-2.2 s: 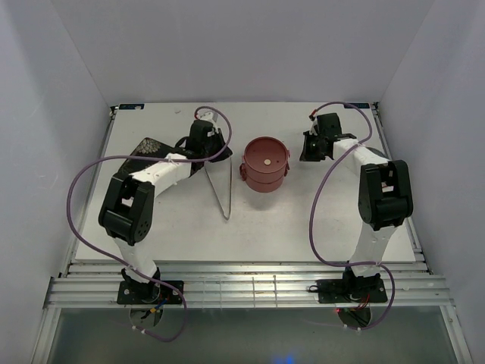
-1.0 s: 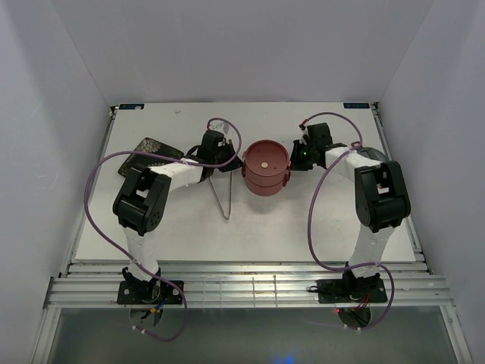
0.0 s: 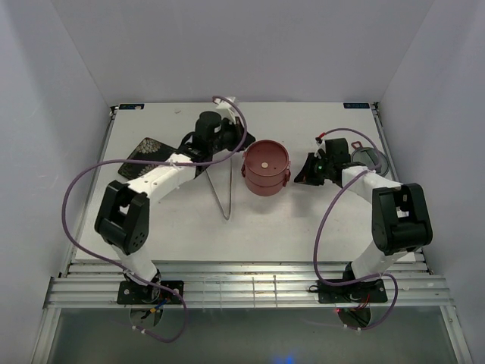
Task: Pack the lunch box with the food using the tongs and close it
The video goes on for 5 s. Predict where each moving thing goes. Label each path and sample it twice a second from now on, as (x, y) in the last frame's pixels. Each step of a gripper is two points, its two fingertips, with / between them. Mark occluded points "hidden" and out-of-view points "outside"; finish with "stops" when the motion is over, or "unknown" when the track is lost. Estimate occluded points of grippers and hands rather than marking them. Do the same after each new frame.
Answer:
robot's left gripper: (254, 139)/(254, 139) (262, 154)/(262, 154) (264, 152)/(264, 152) (263, 151)/(263, 151) stops
robot's right gripper: (295, 180)/(295, 180) (290, 175)/(290, 175) (287, 173)/(287, 173) (283, 172)/(283, 172) (280, 173)/(280, 173) (281, 177)/(281, 177) (283, 181)/(283, 181) (279, 167)/(279, 167) (287, 172)/(287, 172) (279, 172)/(279, 172) (287, 167)/(287, 167)

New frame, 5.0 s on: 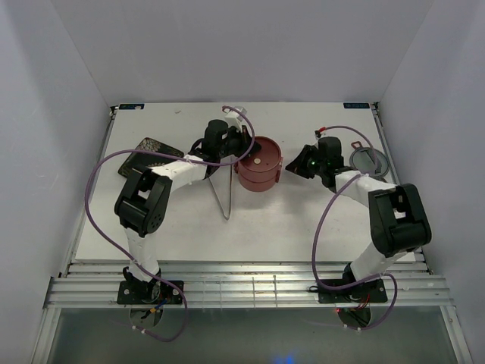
dark red round lunch box: (259, 164) (261, 165) (263, 164) (269, 164) (275, 164) (277, 164) (279, 164) (283, 165) (285, 165) stops
robot's left gripper: (261, 148)/(261, 148) (263, 152)/(269, 153) (236, 149)/(237, 149) (230, 166)/(230, 166) (238, 173)/(238, 173) (241, 168)/(241, 168) (245, 167)/(245, 167) (261, 173)/(261, 173) (253, 162)/(253, 162) (265, 167)/(265, 167) (264, 169)/(264, 169)
robot's right gripper: (287, 167)/(287, 167) (282, 155)/(294, 159) (281, 154)/(287, 156) (288, 152)/(289, 152) (298, 151)/(299, 151) (300, 153)/(306, 153) (280, 155)/(280, 155) (275, 153)/(275, 153) (274, 153)/(274, 153) (273, 153)/(273, 153) (276, 155)/(286, 154)

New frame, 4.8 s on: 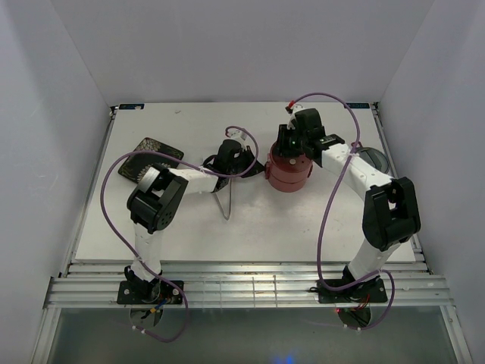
dark red round lunch box: (289, 165) (289, 165) (289, 164) (289, 162) (290, 160) (291, 159) (291, 159) (292, 159) (291, 165) (290, 171) (291, 177)
robot's left gripper: (264, 168)/(264, 168) (264, 169)/(264, 169) (266, 169)/(266, 169) (265, 169)/(265, 169) (268, 166)/(268, 166) (268, 166)/(268, 166) (266, 168)/(266, 168) (262, 161)/(262, 161) (262, 166)/(262, 166) (265, 163)/(265, 163) (276, 174)/(276, 174)
robot's right gripper: (274, 152)/(279, 152) (271, 163)/(282, 159) (271, 160)/(272, 160) (270, 159)/(271, 159) (272, 156)/(273, 156) (273, 156)/(274, 156) (291, 150)/(297, 150) (327, 153)/(327, 153) (317, 163)/(317, 163) (312, 162)/(312, 162) (297, 164)/(297, 164)

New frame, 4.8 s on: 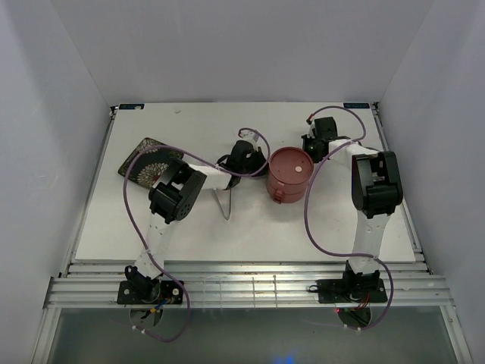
dark red round lunch box: (289, 174) (294, 183) (294, 183) (288, 179) (282, 176) (280, 175) (280, 175) (278, 173) stops
robot's left gripper: (273, 169)/(273, 169) (270, 163)/(270, 163) (268, 132)/(268, 132) (293, 151)/(293, 151) (290, 162)/(290, 162) stops
robot's right gripper: (300, 162)/(300, 162) (307, 167)/(307, 167) (313, 200)/(313, 200) (308, 198)/(308, 198) (304, 177)/(304, 177) (291, 208)/(291, 208) (281, 205)/(281, 205) (281, 195)/(281, 195) (290, 210)/(290, 210) (280, 198)/(280, 198) (298, 189)/(298, 189)

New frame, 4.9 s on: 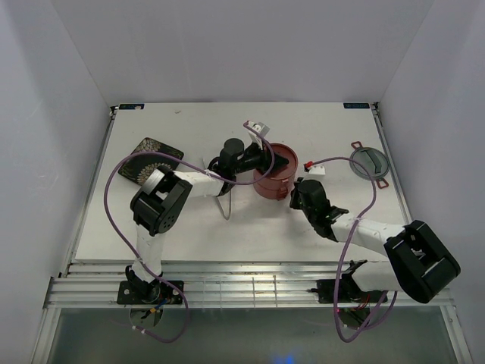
dark red round lunch box: (275, 171) (276, 171) (258, 161) (258, 161) (258, 161) (258, 162) (260, 163) (264, 161) (269, 156) stops
robot's left gripper: (289, 163)/(289, 163) (289, 161)/(289, 161) (253, 140)/(253, 140) (261, 145)/(261, 145) (276, 155)/(276, 155) (272, 137)/(273, 137) (238, 116)/(243, 116) (245, 134)/(249, 135) (249, 140)/(252, 141) (252, 140)/(253, 140) (253, 141)/(254, 141)
robot's right gripper: (293, 191)/(293, 191) (294, 198)/(294, 198) (284, 203)/(284, 203) (273, 183)/(273, 183) (278, 165)/(279, 165) (273, 162)/(283, 165) (274, 150)/(277, 151) (284, 139)/(286, 139) (310, 152)/(310, 152) (298, 171)/(298, 171) (293, 165)/(293, 165)

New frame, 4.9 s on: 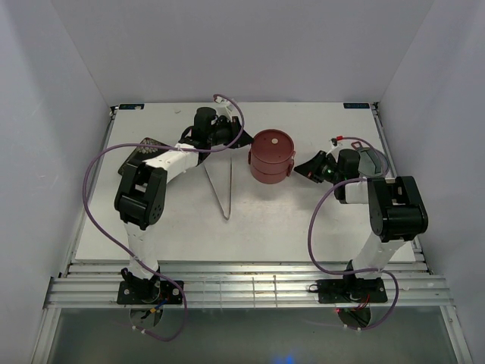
robot's left gripper: (253, 140)/(254, 141) (254, 140)/(254, 140) (258, 142)/(258, 142) (256, 139)/(256, 139) (258, 140)/(258, 140) (255, 138)/(255, 138) (259, 141)/(259, 141) (259, 141)/(259, 141) (255, 141)/(259, 142) (234, 122)/(251, 125) (232, 155)/(247, 156)
robot's right gripper: (295, 168)/(295, 168) (294, 167)/(294, 167) (297, 169)/(297, 169) (295, 164)/(295, 164) (303, 171)/(303, 171) (295, 154)/(295, 154) (309, 159)/(309, 159) (299, 152)/(299, 152) (317, 151)/(321, 153) (362, 130)/(375, 135) (364, 149)/(376, 153)

